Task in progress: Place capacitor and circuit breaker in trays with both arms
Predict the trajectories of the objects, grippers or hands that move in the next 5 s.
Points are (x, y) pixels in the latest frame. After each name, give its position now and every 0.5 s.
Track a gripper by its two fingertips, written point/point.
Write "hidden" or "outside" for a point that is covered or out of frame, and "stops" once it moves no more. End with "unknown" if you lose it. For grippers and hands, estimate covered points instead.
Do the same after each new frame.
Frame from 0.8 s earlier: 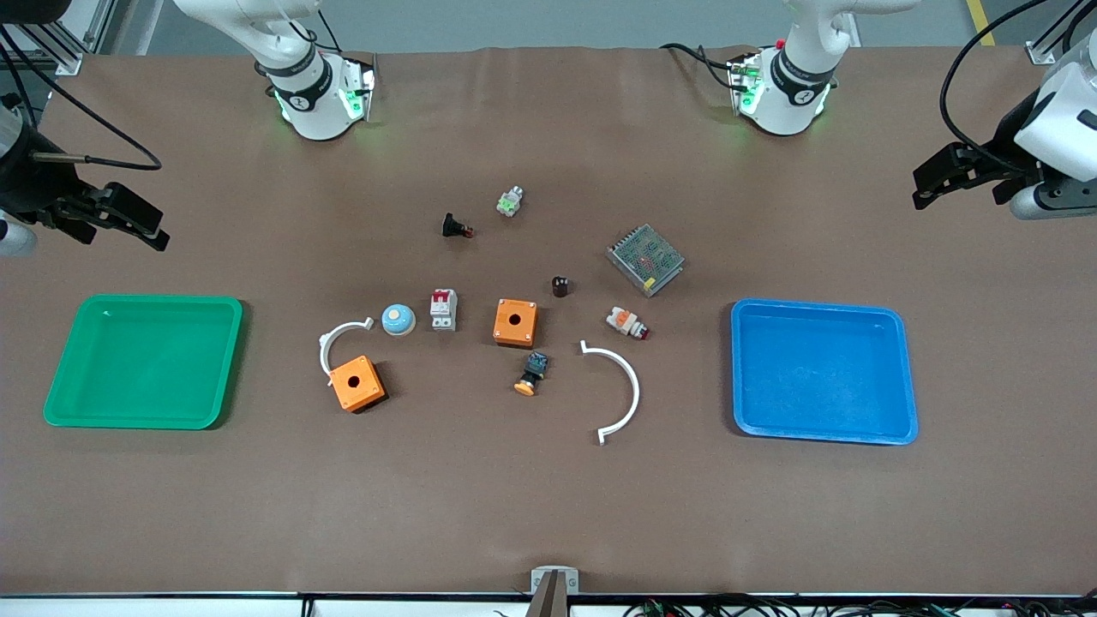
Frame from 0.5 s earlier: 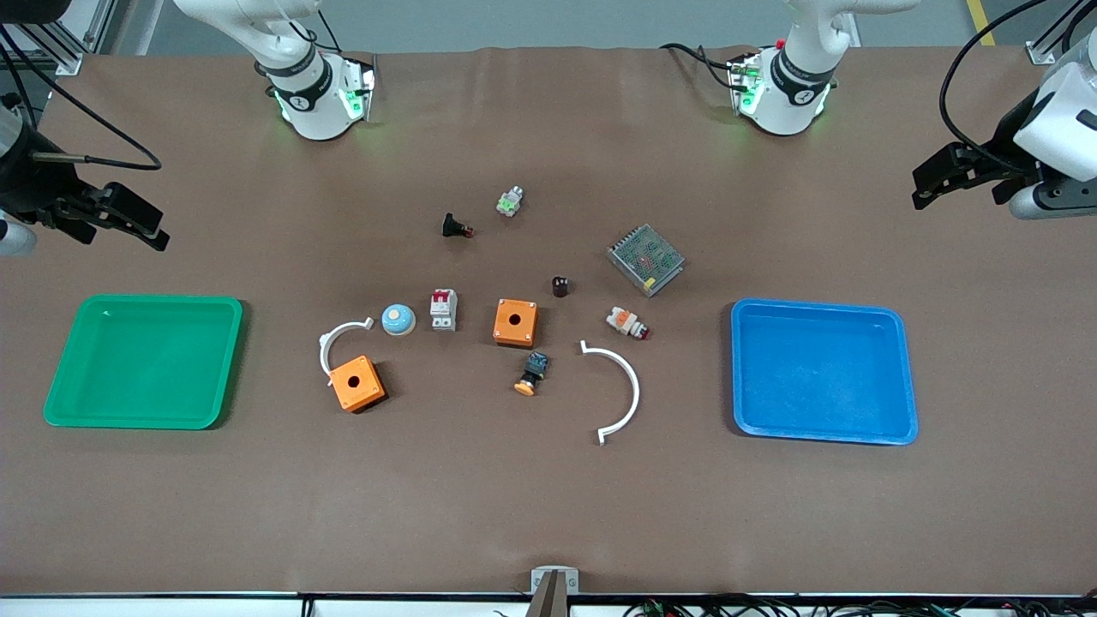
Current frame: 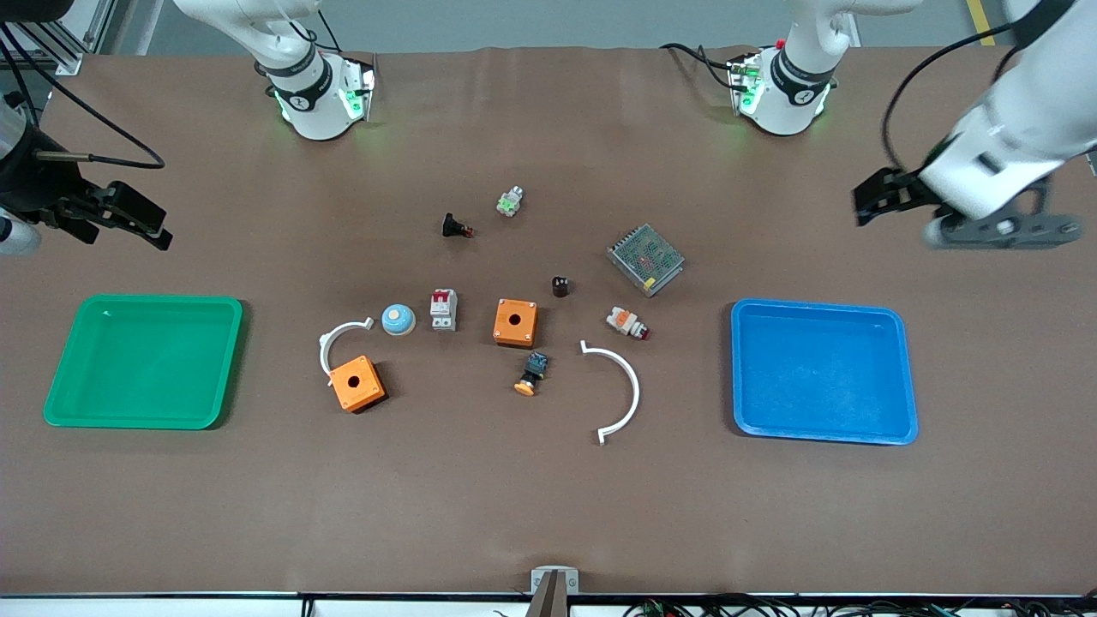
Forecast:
white and red circuit breaker: (444, 308) (444, 308) (444, 308) (444, 308) (444, 308) (444, 308) (444, 308) (433, 305) (352, 295) (184, 297) (124, 333)
small black cylindrical capacitor: (559, 286) (559, 286) (559, 286) hidden hidden hidden hidden hidden (795, 356) (875, 361) (863, 369)
robot's left gripper: (863, 220)/(934, 220) (707, 275)/(766, 267) (595, 295)/(639, 275) (562, 308)/(589, 288) (550, 297)/(572, 280) (553, 290)/(565, 281) (586, 312)/(599, 301) (692, 341)/(707, 330) (806, 358)/(823, 349) (882, 362)/(900, 356) (857, 369)/(873, 365)
robot's right gripper: (99, 238)/(167, 244) (156, 239)/(224, 238) (332, 261)/(390, 263) (383, 293)/(434, 293) (404, 307)/(451, 307) (416, 308)/(461, 307) (432, 307)/(452, 306) (428, 301)/(447, 300) (344, 277)/(366, 279) (149, 286)/(172, 289) (104, 331)/(125, 333)

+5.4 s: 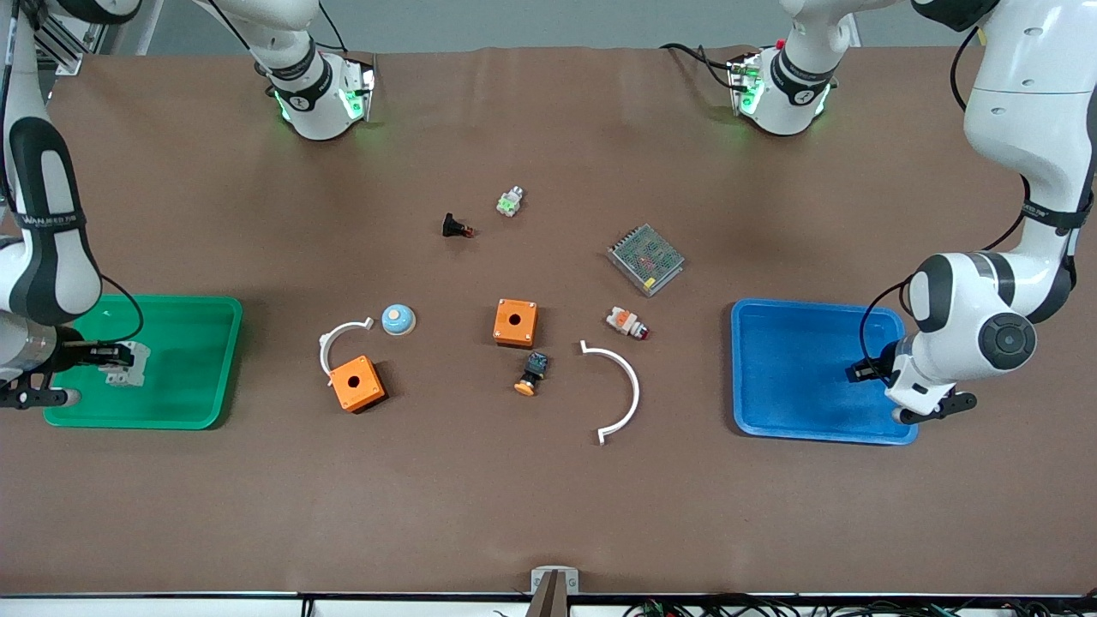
robot's left gripper: (854, 374)/(879, 367) (891, 375)/(944, 362) (951, 298)/(1021, 286) (975, 227)/(1051, 217) (976, 197)/(1053, 189) (974, 197)/(1051, 190) (958, 198)/(1032, 193) (931, 196)/(1005, 194) (932, 196)/(1007, 194) (947, 200)/(1025, 195) (946, 200)/(1025, 196)
robot's right gripper: (107, 362)/(128, 361) (102, 378)/(122, 378) (105, 372)/(125, 374) (113, 373)/(136, 375) (80, 347)/(129, 352) (125, 294)/(182, 303) (95, 250)/(156, 260) (44, 225)/(111, 236) (28, 224)/(97, 235) stops

